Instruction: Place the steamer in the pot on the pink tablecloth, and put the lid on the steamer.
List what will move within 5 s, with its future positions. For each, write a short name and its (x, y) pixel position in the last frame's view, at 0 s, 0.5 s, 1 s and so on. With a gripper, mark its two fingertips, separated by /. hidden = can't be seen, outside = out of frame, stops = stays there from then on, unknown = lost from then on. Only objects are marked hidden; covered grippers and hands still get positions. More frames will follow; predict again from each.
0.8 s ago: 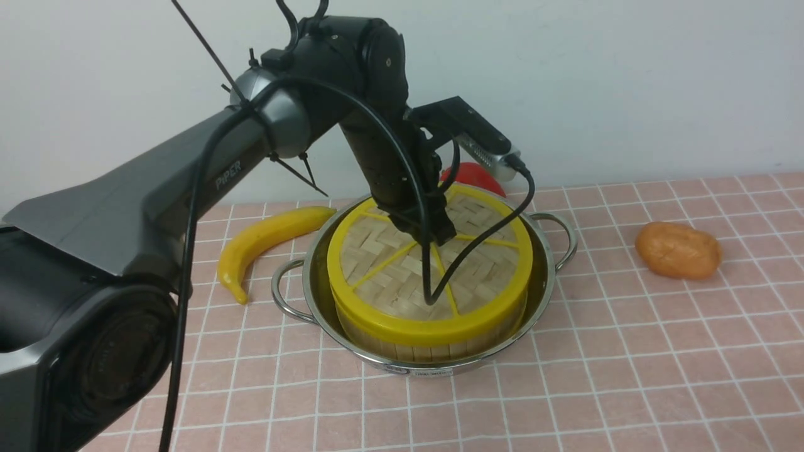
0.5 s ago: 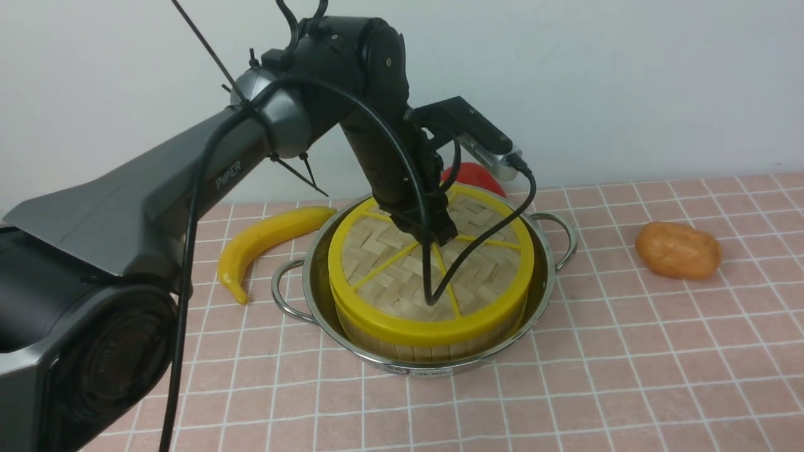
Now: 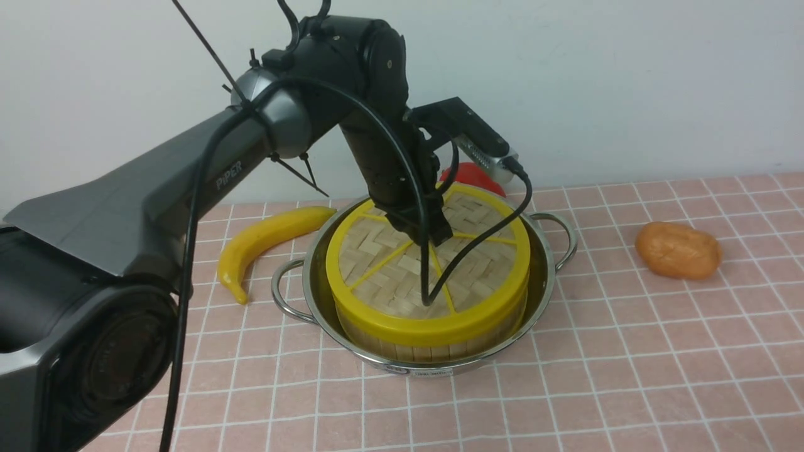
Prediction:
robot's left gripper: (416, 227)/(423, 236) (413, 222)/(425, 237) (412, 181)/(437, 204) (390, 202)/(406, 213) (372, 169)/(374, 170) (391, 116)/(398, 120) (244, 55)/(256, 61) (58, 369)/(75, 374) (70, 449)/outside outside outside

